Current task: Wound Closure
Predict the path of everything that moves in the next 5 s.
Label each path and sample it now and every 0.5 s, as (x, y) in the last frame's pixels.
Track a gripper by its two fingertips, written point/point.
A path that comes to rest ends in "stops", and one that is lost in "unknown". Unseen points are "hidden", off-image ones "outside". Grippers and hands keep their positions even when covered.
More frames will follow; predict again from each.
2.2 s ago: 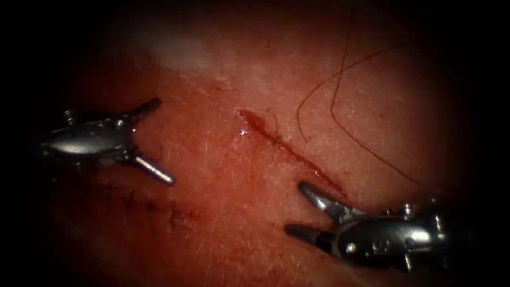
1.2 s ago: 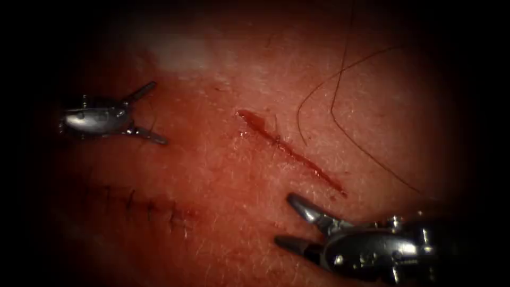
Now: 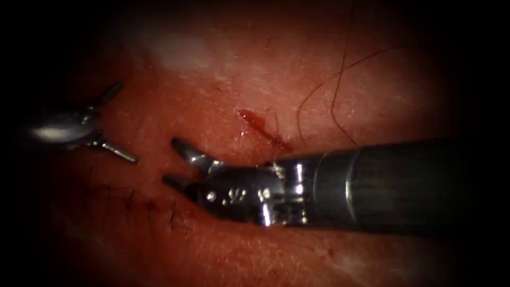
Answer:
left gripper: (121, 84)/(136, 161) (133, 97)/(143, 177) (139, 102)/(147, 182) (131, 107)/(139, 187) (90, 79)/(100, 157) (90, 79)/(102, 154) (115, 82)/(128, 165) (131, 84)/(143, 169) (114, 68)/(126, 154) (119, 69)/(131, 155) (178, 57)/(192, 144)
right gripper: (174, 141)/(164, 179) (163, 125)/(156, 168) (154, 124)/(147, 166) (139, 154)/(137, 161) (140, 212)/(136, 224) (146, 220)/(135, 257) (187, 197)/(173, 238) (197, 183)/(182, 227) (176, 190)/(164, 229) (238, 183)/(222, 224) (282, 205)/(263, 257)

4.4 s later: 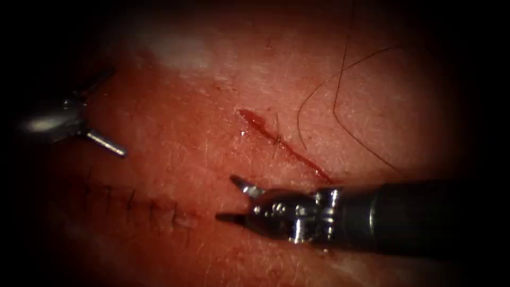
curved suture needle: hidden hidden hidden hidden hidden hidden (248, 36) (247, 69) (246, 101) stops
thin suture thread: (351, 108) (351, 108) (351, 108) (351, 108) (343, 111) (316, 130) (298, 159) (305, 177) (312, 195) stops
left gripper: (114, 70)/(126, 155) (156, 60)/(169, 148) (260, 54)/(275, 138) (334, 93)/(334, 157) (339, 126)/(338, 148) (311, 172)/(311, 180) (269, 188)/(273, 212) (221, 132)/(233, 196) (173, 77)/(194, 179) (203, 65)/(231, 132) (217, 81)/(241, 133)
right gripper: (231, 178)/(216, 217) (270, 201)/(252, 250) (323, 219)/(300, 279) (337, 229)/(316, 286) (336, 225)/(314, 284) (332, 229)/(311, 285) (328, 235)/(307, 286) (328, 233)/(307, 286) (328, 232)/(308, 286) (315, 236)/(296, 286) (307, 238)/(288, 286)

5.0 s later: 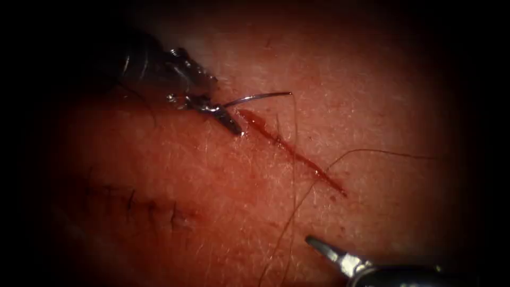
curved suture needle: (246, 101) (235, 105) (223, 109) (236, 108) (256, 105) (272, 103) (274, 107) (280, 115) (286, 123) (295, 134) (300, 140)
thin suture thread: (311, 198) (297, 204) (283, 210) (308, 206) (342, 200) (369, 195) (369, 195) (378, 189) (387, 182) (395, 181) (399, 183)
left gripper: (217, 81)/(241, 133) (221, 93)/(235, 126) (225, 105)/(228, 118) (243, 102)/(245, 112) (265, 96)/(268, 106) (283, 92)/(287, 102) (283, 97)/(286, 107) (290, 106)/(293, 115) (298, 114)/(301, 123) (306, 123)/(309, 133) (313, 128)/(317, 139)
right gripper: (307, 238)/(288, 286) (281, 240)/(265, 286) (255, 241)/(242, 286) (303, 208)/(287, 256) (370, 166)/(349, 216) (409, 130)/(384, 183) (335, 121)/(308, 175) (331, 112)/(302, 161) (326, 103)/(296, 147) (329, 95)/(294, 134) (327, 99)/(312, 116)

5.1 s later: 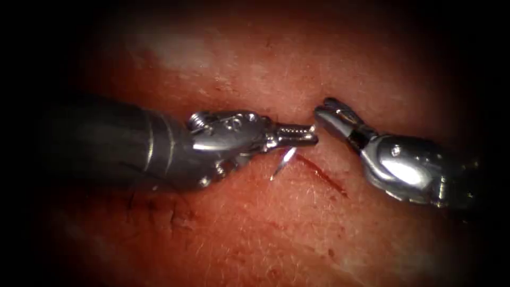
curved suture needle: (300, 140) (307, 144) (308, 147) (296, 153) (293, 163) (290, 172) (305, 167) (308, 150) (310, 147) (312, 145) (314, 143)
thin suture thread: (400, 183) (403, 184) (403, 179) (397, 179) (396, 179) (394, 179) (400, 175) (394, 179) (394, 183) (393, 187) (393, 191)
left gripper: (314, 129)/(318, 140) (313, 130)/(320, 151) (299, 129)/(317, 176) (311, 158)/(314, 169) (309, 169)/(313, 179) (308, 180)/(312, 189) (288, 121)/(308, 189) (277, 158)/(287, 220) (284, 166)/(293, 225) (291, 174)/(299, 230) (298, 183)/(304, 235)
right gripper: (327, 100)/(316, 112) (329, 101)/(319, 112) (326, 98)/(317, 110) (309, 106)/(301, 120) (302, 114)/(294, 129) (294, 122)/(288, 138) (307, 116)/(300, 130) (302, 111)/(296, 124) (305, 112)/(299, 125) (309, 113)/(303, 125) (312, 114)/(307, 125)

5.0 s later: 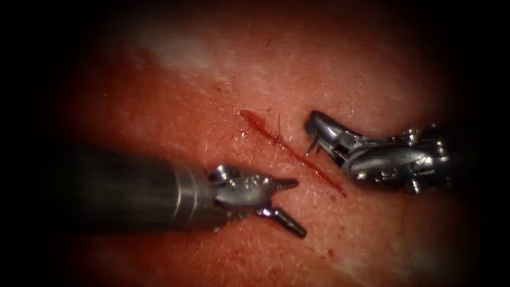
curved suture needle: (314, 143) (305, 163) (297, 184) (294, 195) (300, 194) (306, 192) (314, 188) (323, 182) (342, 158) (338, 154) (320, 159)
thin suture thread: (393, 191) (374, 215) (354, 239) (348, 251) (360, 244) (373, 237) (385, 229) (398, 218) (422, 199) (422, 188) (404, 187)
left gripper: (298, 183)/(304, 235) (287, 185)/(292, 233) (277, 188)/(280, 232) (272, 190)/(275, 231) (277, 191)/(280, 231) (282, 192)/(285, 232) (286, 191)/(290, 230) (291, 187)/(295, 226) stops
right gripper: (312, 114)/(307, 125) (301, 139)/(296, 149) (290, 165)/(286, 174) (286, 179)/(283, 187) (295, 175)/(291, 183) (304, 171)/(299, 180) (313, 166)/(308, 175) (324, 157)/(318, 167) (351, 134)/(343, 145) (348, 128)/(341, 140) (326, 133)/(320, 145)

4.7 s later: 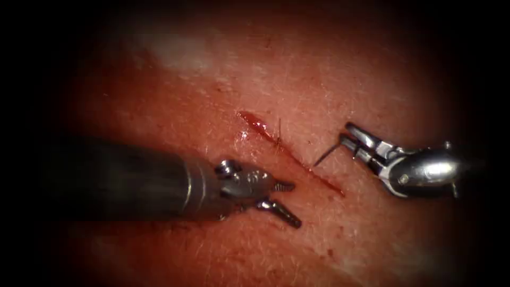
curved suture needle: (336, 152) (309, 164) (320, 166) (351, 159) (338, 155) (337, 147) (322, 163) (303, 184) (300, 187) (317, 175) (326, 165)
thin suture thread: (422, 183) (392, 189) (398, 195) (430, 197) (420, 191) (415, 185) (398, 197) (378, 214) (379, 216) (397, 209) (412, 197)
right gripper: (347, 125)/(340, 138) (311, 139)/(306, 149) (322, 143)/(317, 153) (363, 135)/(355, 147) (349, 129)/(341, 142) (347, 122)/(339, 133) (325, 140)/(319, 150) (298, 163)/(294, 173) (296, 167)/(292, 175) (318, 153)/(312, 164) (333, 141)/(326, 153)

